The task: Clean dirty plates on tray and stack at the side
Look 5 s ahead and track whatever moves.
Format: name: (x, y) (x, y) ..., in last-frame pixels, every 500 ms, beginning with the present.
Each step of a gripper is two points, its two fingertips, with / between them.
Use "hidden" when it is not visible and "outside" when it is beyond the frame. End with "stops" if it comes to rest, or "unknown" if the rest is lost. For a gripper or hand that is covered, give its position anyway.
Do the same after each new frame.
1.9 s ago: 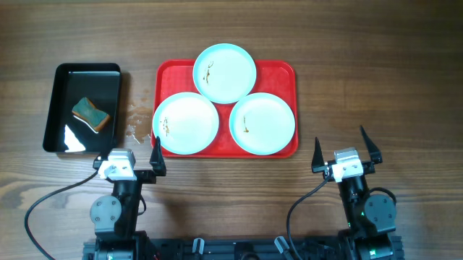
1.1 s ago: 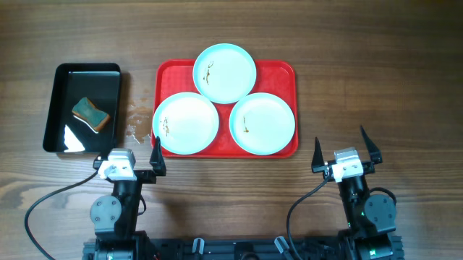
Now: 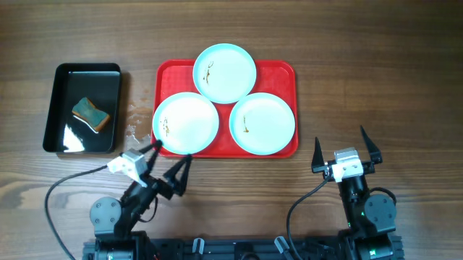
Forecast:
green and orange sponge: (91, 114) (91, 114) (91, 114) (91, 114) (91, 115) (91, 116) (91, 116) (90, 117) (80, 105) (82, 102) (79, 99)
robot's left gripper: (160, 140)/(188, 154) (161, 136)/(182, 153) (112, 108)/(146, 92) (84, 112)/(109, 86) (84, 118)/(99, 103) (98, 118)/(99, 117) (88, 119)/(97, 110) (86, 129)/(103, 111) (81, 106)/(81, 106) (82, 103)/(82, 103) (71, 91)/(71, 91)

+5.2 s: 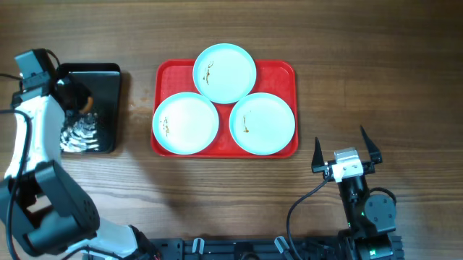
green and orange sponge: (78, 97) (77, 74) (77, 84) (82, 101) (77, 92) (75, 78) (75, 76) (69, 74) (58, 70) (67, 80) (87, 97)
robot's left gripper: (79, 98)/(79, 98) (83, 76)/(83, 76) (80, 87)/(80, 87) (84, 101)/(84, 101) (81, 97)/(81, 97) (78, 76)/(78, 76) (87, 89)/(87, 89) (91, 102)/(91, 102) (63, 79)/(63, 79) (71, 84)/(71, 83) (92, 100)/(92, 100)

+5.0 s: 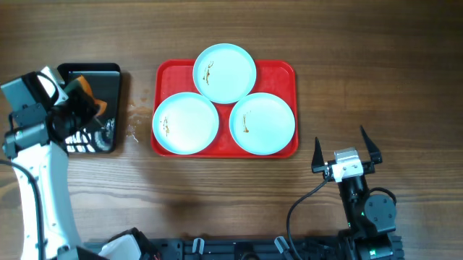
green and orange sponge: (87, 97) (88, 97) (88, 97) (88, 97) (88, 97) (88, 97) (85, 96) (82, 94) (89, 94) (96, 99) (118, 100)
robot's left gripper: (92, 100)/(92, 100) (93, 101)/(93, 101) (94, 101)/(94, 101) (93, 101)/(94, 101) (93, 101)/(93, 101) (93, 101)/(93, 101) (93, 100)/(93, 100) (91, 93)/(91, 93) (98, 96)/(98, 96) (107, 99)/(107, 99) (121, 103)/(121, 103)
robot's right gripper: (318, 138)/(359, 127) (271, 198)/(288, 161) (283, 219)/(303, 173) (305, 197)/(324, 149) (288, 126)/(314, 83) (193, 136)/(225, 106) (163, 150)/(191, 126) (183, 139)/(216, 129) (202, 115)/(234, 114) (199, 109)/(229, 109) (204, 114)/(224, 113)

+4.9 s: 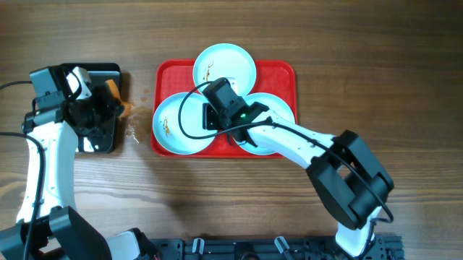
green and orange sponge: (114, 100) (136, 100) (157, 109) (178, 118) (180, 118) (182, 118) (184, 118) hidden hidden (118, 101) (107, 104)
light blue plate: (186, 123) (186, 123) (186, 123) (186, 123) (186, 123) (186, 123) (186, 123) (186, 124) (189, 122) (200, 108) (200, 103)
robot's left gripper: (119, 102)/(119, 102) (143, 103)/(143, 103) (166, 114)/(166, 114) (183, 125)/(183, 125) (173, 133)/(174, 133) (163, 123)/(163, 123) (183, 124)/(183, 124) (156, 135)/(157, 135) (142, 100)/(142, 100) (111, 101)/(111, 101) (98, 98)/(98, 98)
robot's right gripper: (205, 114)/(224, 113) (205, 113)/(221, 112) (215, 116)/(216, 115) (216, 115)/(216, 115) (216, 116)/(216, 116) (216, 116)/(217, 116) (216, 116)/(216, 116) (214, 118)/(214, 118) (220, 115)/(220, 115) (224, 88)/(224, 88) (216, 85)/(216, 85)

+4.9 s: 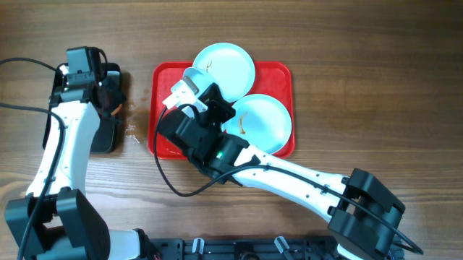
green and orange sponge: (111, 102) (90, 110) (91, 113) (92, 115) (94, 118) stops
light blue plate: (199, 100) (202, 114) (199, 116) (196, 117) (218, 104) (260, 89) (295, 91) (313, 105) (311, 105) (320, 106) (327, 107)
robot's left gripper: (107, 100)/(107, 100) (88, 112)/(89, 110) (90, 115)/(96, 110) (96, 118)/(96, 118) (77, 122)/(105, 102) (78, 122)/(106, 101) (79, 121)/(107, 101) stops
robot's right gripper: (214, 85)/(215, 85) (210, 100)/(211, 100) (205, 106)/(205, 106) (206, 103)/(206, 103) (249, 79)/(249, 79) (295, 79)/(295, 79) (333, 92)/(333, 92) (308, 72)/(308, 73) (266, 98)/(267, 98) (284, 107)/(284, 107) (286, 104)/(286, 104)

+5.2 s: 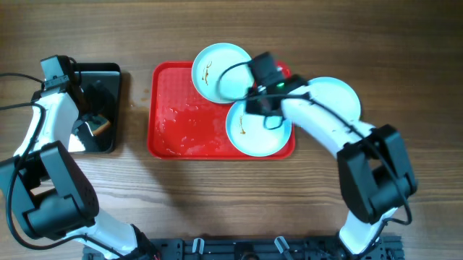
green and orange sponge: (95, 120) (95, 120) (95, 120) (95, 120) (95, 120) (95, 120) (95, 120) (95, 120) (97, 116) (96, 109) (100, 116)
light blue plate: (223, 73) (223, 73) (223, 73) (223, 73) (223, 73) (219, 74) (198, 79) (179, 114) (179, 122) (182, 118) (182, 118)
robot's left gripper: (82, 119)/(109, 98) (82, 121)/(109, 100) (83, 122)/(110, 101) (82, 120)/(109, 99) (82, 120)/(109, 99) (82, 120)/(109, 99) (82, 120)/(109, 99) (81, 119)/(107, 99) (99, 116)/(100, 115) (94, 106)/(95, 105) (95, 107)/(95, 107)
robot's right gripper: (255, 105)/(256, 105) (178, 147)/(210, 137) (182, 147)/(214, 137) (229, 79)/(259, 74) (242, 73)/(262, 71) (251, 76)/(251, 76) (228, 74)/(228, 74) (212, 108)/(212, 108) (212, 115)/(212, 115) stops

